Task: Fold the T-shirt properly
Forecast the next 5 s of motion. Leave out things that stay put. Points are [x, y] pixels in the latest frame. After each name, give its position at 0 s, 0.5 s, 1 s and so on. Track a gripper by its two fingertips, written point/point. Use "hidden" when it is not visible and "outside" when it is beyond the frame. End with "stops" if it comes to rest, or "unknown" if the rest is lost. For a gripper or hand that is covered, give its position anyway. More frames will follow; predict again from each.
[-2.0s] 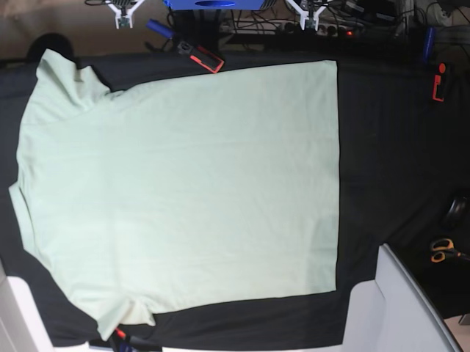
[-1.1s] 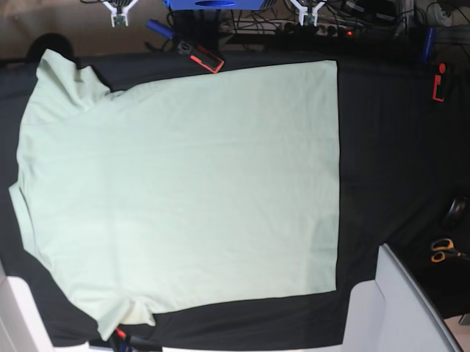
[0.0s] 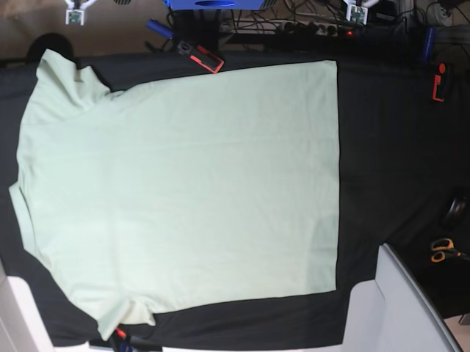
robot's left gripper: [346, 8]/[346, 8] [381, 63]/[381, 63] [379, 82]/[379, 82] [384, 89]/[384, 89] [383, 90]/[383, 90] [384, 84]/[352, 87] [354, 58]/[325, 65] [333, 75]/[305, 80] [316, 68]/[315, 69] [313, 74]/[312, 74] [322, 85]/[321, 85]
robot's right gripper: outside [53, 54]/[52, 54] [51, 96]/[32, 89] [48, 88]/[27, 75] [57, 83]/[43, 74] [59, 80]/[59, 79] [59, 80]/[58, 79] [56, 79]/[56, 79] [56, 80]/[56, 79] [44, 88]/[43, 88] [31, 108]/[30, 108]

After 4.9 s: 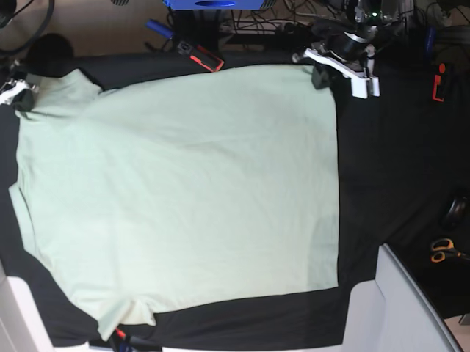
pale green T-shirt: [179, 187] [178, 194] [180, 198] [180, 208] [179, 213] [180, 219] [180, 220] [180, 222] stops
robot's left gripper: [313, 81]/[312, 81] [322, 96]/[321, 96] [332, 102]/[331, 102] [325, 115]/[324, 115] [319, 125]/[318, 125] [318, 146]/[317, 146] [318, 159]/[317, 159] [327, 169]/[326, 169] [327, 169]/[326, 170] [325, 172]/[325, 173] [324, 178]/[323, 178]
robot's right gripper: [32, 105]/[31, 105] [33, 119]/[32, 119] [43, 136]/[43, 136] [42, 156]/[41, 156] [42, 179]/[41, 179] [50, 192]/[49, 192] [64, 207]/[63, 207] [68, 212]/[68, 212] [69, 222]/[68, 222] [74, 219]/[74, 219] [74, 229]/[73, 229]

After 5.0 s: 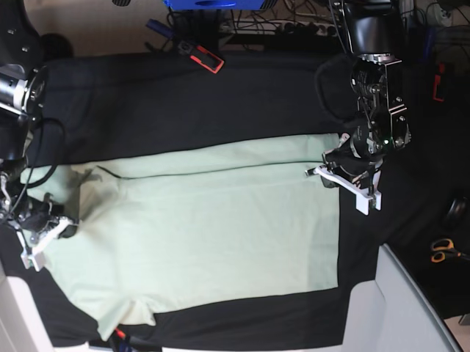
robot's left gripper: [324, 178]/[323, 178] [326, 187]/[326, 187] [338, 188]/[337, 189] [334, 178]/[333, 178] [365, 190]/[342, 196] [354, 116]/[331, 120] [336, 102]/[314, 108] [336, 103]/[314, 109] [336, 103]/[314, 109] [331, 118]/[310, 128] [334, 122]/[315, 134]
robot's right gripper: [74, 229]/[73, 229] [80, 232]/[79, 232] [80, 237]/[79, 237] [83, 237]/[82, 237] [58, 246]/[31, 232] [48, 176]/[29, 152] [50, 181]/[34, 158] [42, 206]/[33, 180] [44, 190]/[43, 190] stops

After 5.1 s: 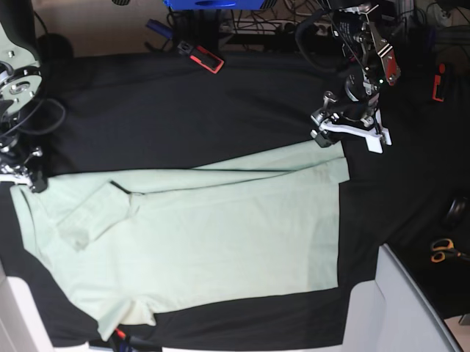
pale green T-shirt: [180, 231] [180, 231] [180, 231] [181, 230] [183, 226] [185, 220] [181, 208] [182, 192] [181, 175] [183, 166] [184, 163]
robot's left gripper: [336, 125]/[317, 137] [332, 137]/[314, 150] [323, 140]/[315, 146] [318, 140]/[317, 141] [329, 131]/[328, 132] [337, 128]/[335, 128] [341, 120]/[339, 120] [349, 105]/[348, 105] [350, 85]/[349, 85] [350, 75]/[349, 75] [352, 72]/[351, 72]
robot's right gripper: [44, 190]/[44, 189] [44, 189]/[43, 189] [44, 189]/[43, 189] [50, 189]/[50, 189] [44, 181]/[43, 181] [39, 175]/[39, 174] [36, 156]/[35, 156] [35, 130]/[35, 129] [33, 108]/[33, 108] [34, 100]/[33, 99] [35, 97]/[35, 97]

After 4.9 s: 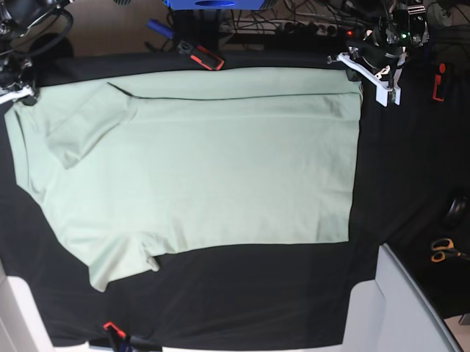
robot's left gripper: [352, 72]/[351, 72] [352, 72]/[351, 72] [352, 72]/[351, 72] [359, 69]/[358, 69] [369, 69]/[356, 69] [420, 67]/[397, 73] [455, 82]/[433, 90] [459, 124]/[437, 134] [428, 138]/[404, 142] [427, 135]/[403, 139] [427, 144]/[403, 148]
robot's right gripper: [35, 98]/[35, 97] [36, 97]/[35, 96] [36, 88]/[36, 88] [38, 82]/[37, 82] [42, 81]/[38, 78] [38, 59]/[21, 43] [11, 88]/outside [26, 193]/[2, 188] [47, 221]/[20, 206] [78, 217]/[49, 206] [63, 210]/[62, 210]

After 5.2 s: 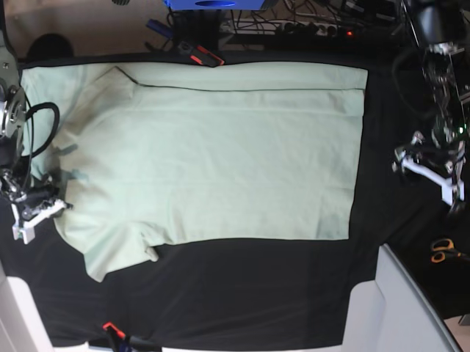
pale green T-shirt: [185, 156] [186, 156] [186, 156] [186, 156] [185, 156] [184, 156] [183, 152] [181, 144] [179, 141] stops
robot's left gripper: [427, 166]/[402, 174] [375, 216]/[345, 228] [366, 207]/[336, 221] [339, 211]/[330, 213] [339, 205]/[338, 205] [340, 209]/[338, 210] [356, 193]/[354, 193] [360, 178]/[358, 179] [355, 158]/[353, 158] [352, 155]/[351, 155] [352, 155]/[351, 155]
robot's right gripper: [63, 210]/[62, 210] [69, 210]/[69, 210] [68, 218]/[67, 217] [68, 216]/[67, 216] [66, 216]/[65, 216] [52, 217]/[51, 217] [52, 203]/[51, 203] [55, 190]/[54, 190] [56, 182]/[56, 182] [44, 196]/[27, 192] [66, 206]/[49, 202]

